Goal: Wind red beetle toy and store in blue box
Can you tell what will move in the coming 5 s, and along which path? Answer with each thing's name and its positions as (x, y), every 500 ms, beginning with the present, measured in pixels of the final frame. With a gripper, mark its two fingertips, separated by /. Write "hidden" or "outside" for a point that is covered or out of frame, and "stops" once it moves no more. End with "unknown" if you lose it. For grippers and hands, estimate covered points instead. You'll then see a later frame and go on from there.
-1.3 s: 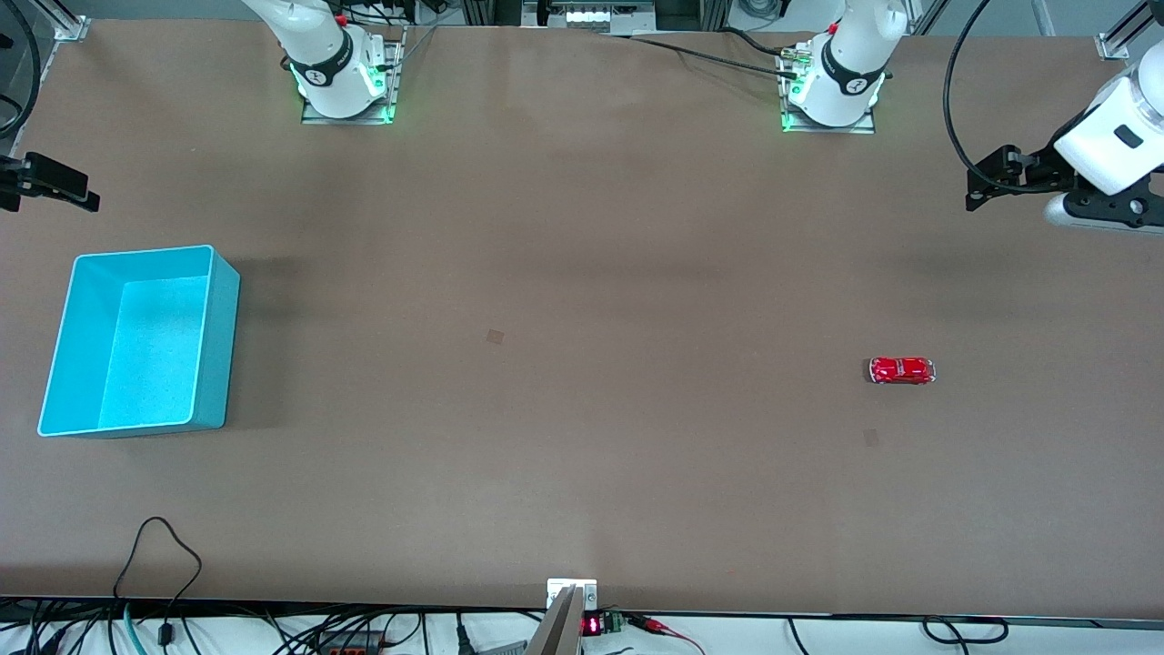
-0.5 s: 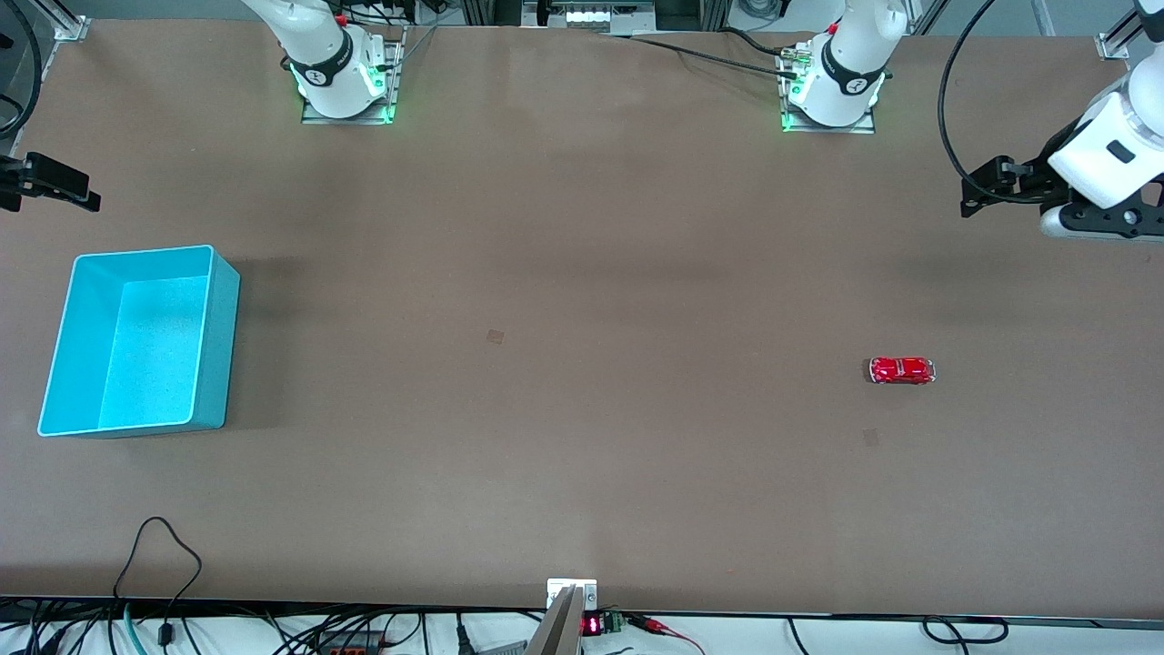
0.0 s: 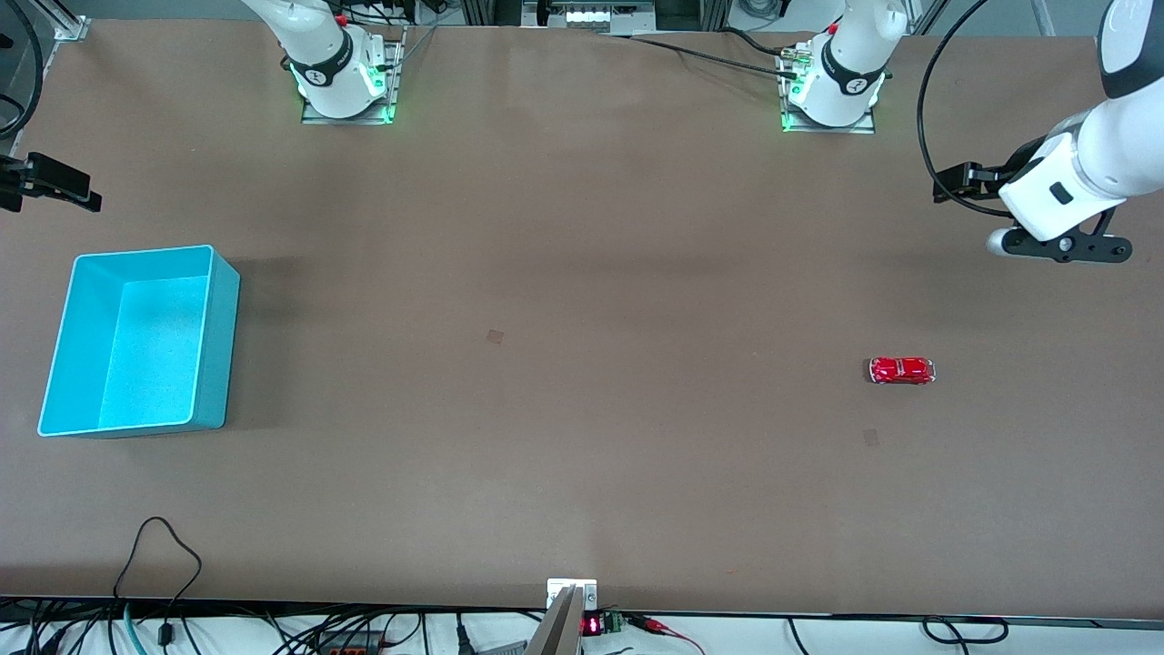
red beetle toy car: (900, 369) (900, 369) (900, 369) (900, 369) (900, 369) (901, 370) (901, 371) (902, 371) (921, 370) (956, 368) (953, 368)
robot's left gripper: (940, 195)/(1009, 201) (940, 203)/(1001, 229) (939, 272)/(977, 321) (930, 308)/(949, 359) (918, 336)/(929, 384) (909, 342)/(920, 389) (903, 355)/(909, 383) (904, 359)/(908, 380) (912, 358)/(917, 379) (958, 354)/(963, 375) (967, 351)/(975, 380)

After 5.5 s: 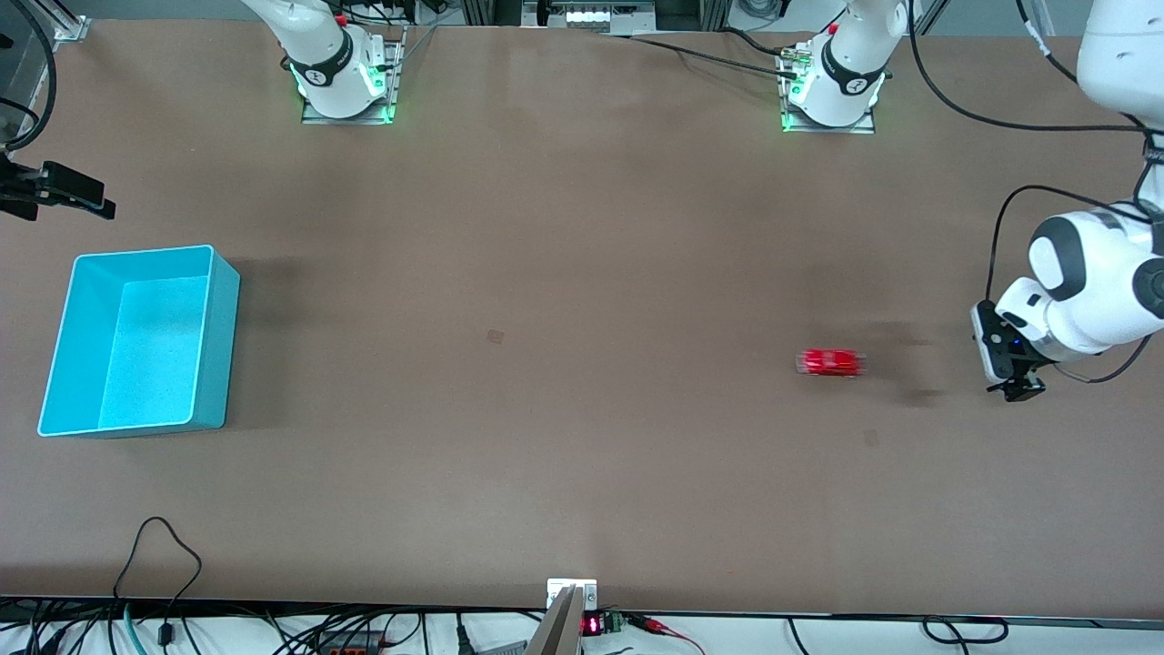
red beetle toy car: (829, 362) (675, 355) (521, 348) (410, 343) (385, 342) stops
robot's left gripper: (982, 337)/(996, 385) (1004, 304)/(1025, 354) (1011, 276)/(1042, 323) (996, 247)/(1039, 287) (946, 221)/(1005, 248) (933, 215)/(1002, 228) (956, 243)/(1026, 244) (951, 224)/(1020, 225) (952, 225)/(1020, 225) (953, 225)/(1024, 225) (943, 218)/(1013, 220)
robot's right gripper: (38, 213)/(110, 212) (38, 213)/(110, 212) (40, 215)/(111, 214) (44, 215)/(114, 214) (55, 213)/(124, 203) (120, 238)/(180, 212) (244, 270)/(289, 225) (298, 297)/(325, 247) (337, 308)/(355, 261) (355, 330)/(365, 284) (366, 348)/(374, 303)

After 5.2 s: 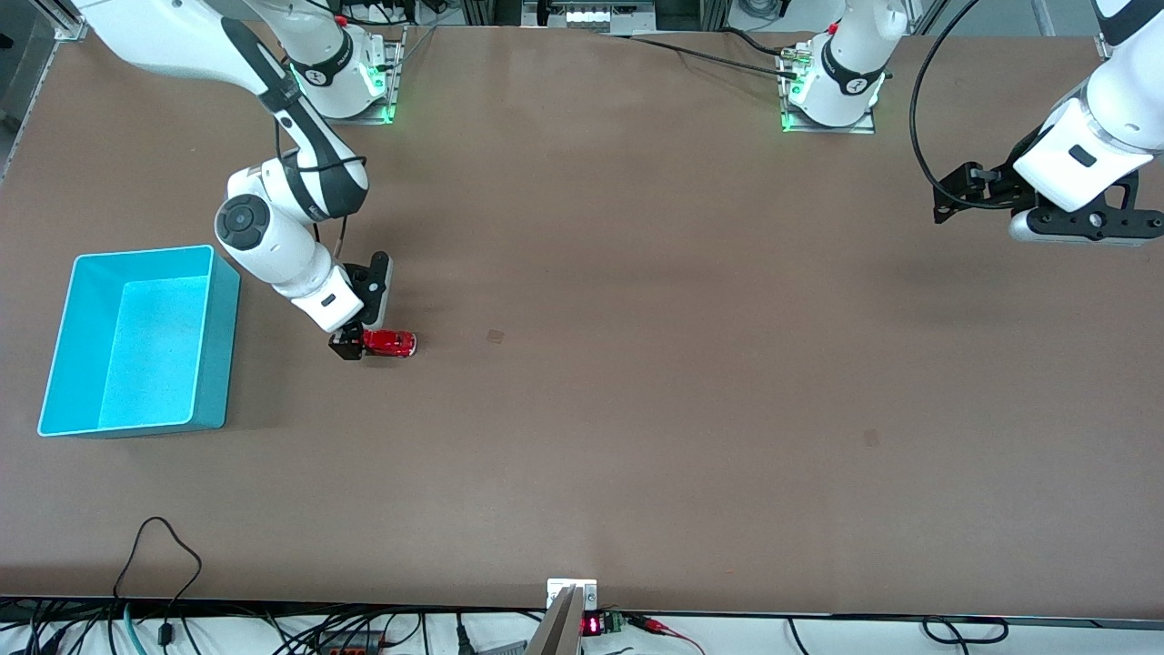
red beetle toy car: (384, 342) (384, 342) (384, 342) (383, 342) (382, 342) (350, 338) (236, 318) (132, 295) (118, 293) (116, 293) (134, 297)
robot's right gripper: (367, 353)/(376, 308) (371, 357)/(379, 313) (378, 358)/(384, 314) (380, 356)/(384, 320) (382, 351)/(385, 330) (353, 355)/(359, 333) (225, 331)/(248, 314) (85, 284)/(114, 276) (86, 282)/(112, 280) (110, 292)/(134, 292) (143, 302)/(165, 302)

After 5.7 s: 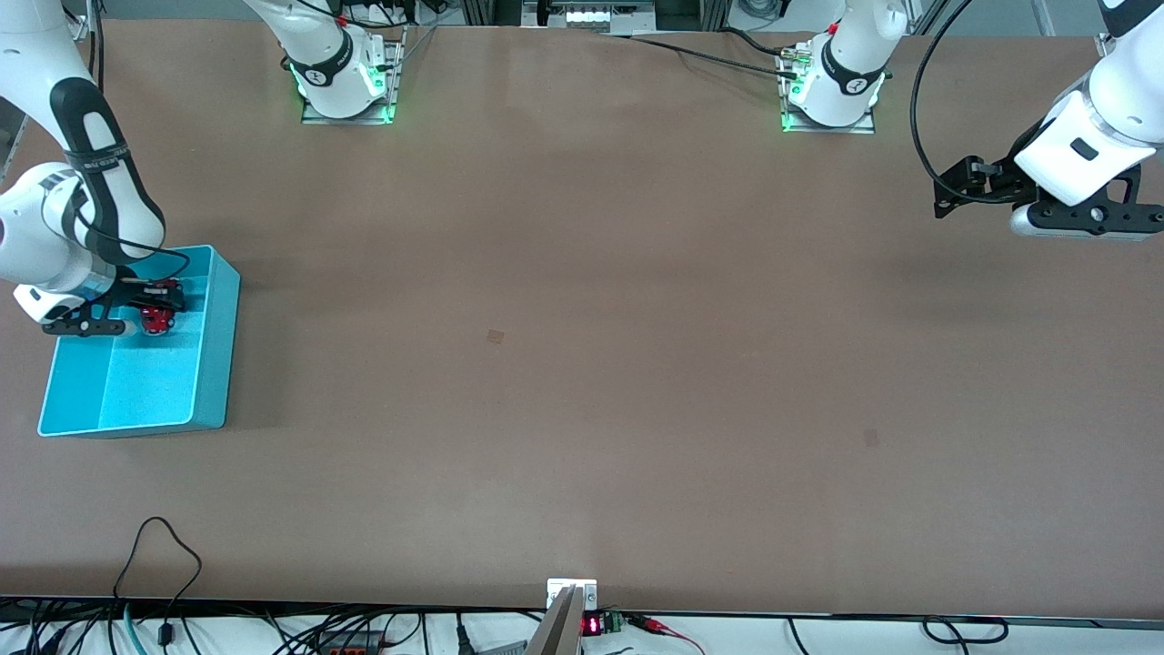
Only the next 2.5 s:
robot's right gripper: (148, 306)/(179, 306) (127, 311)/(176, 311) (51, 270)/(108, 267) (8, 217)/(79, 208) (32, 198)/(108, 193) (33, 195)/(108, 192)

